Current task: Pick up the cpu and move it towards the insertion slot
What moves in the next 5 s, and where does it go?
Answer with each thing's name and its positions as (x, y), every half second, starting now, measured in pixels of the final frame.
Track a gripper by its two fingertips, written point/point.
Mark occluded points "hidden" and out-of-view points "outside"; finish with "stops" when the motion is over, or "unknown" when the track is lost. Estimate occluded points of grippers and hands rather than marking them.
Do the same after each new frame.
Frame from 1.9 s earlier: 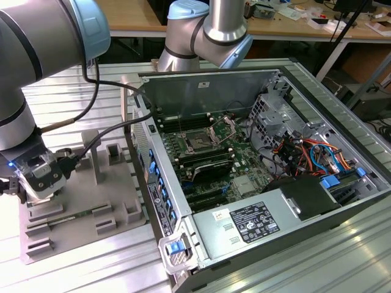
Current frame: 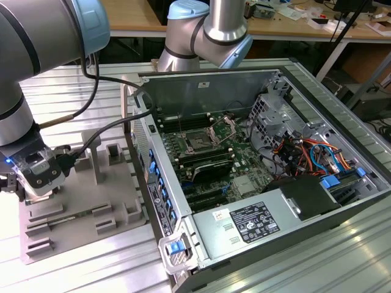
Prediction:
gripper: (53, 187)/(26, 194) (53, 187)/(25, 194) (53, 186)/(25, 193) (52, 185)/(24, 192) (52, 184)/(24, 192) (52, 184)/(23, 191) (51, 183)/(23, 190) (51, 182)/(22, 189) stops

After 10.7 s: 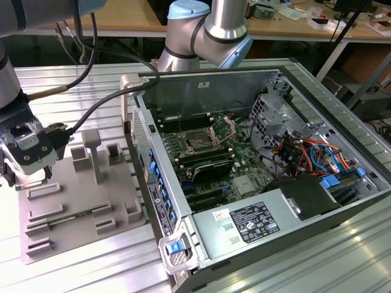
silver square CPU: (31, 176) (30, 174) (29, 173) (28, 172) (28, 171) (28, 170) (27, 170) stops
gripper: (47, 172)/(17, 180) (46, 170)/(15, 177) (46, 169)/(14, 176) (45, 168)/(14, 176) (45, 167)/(13, 175) (45, 167)/(13, 174) (44, 166)/(13, 174) stops

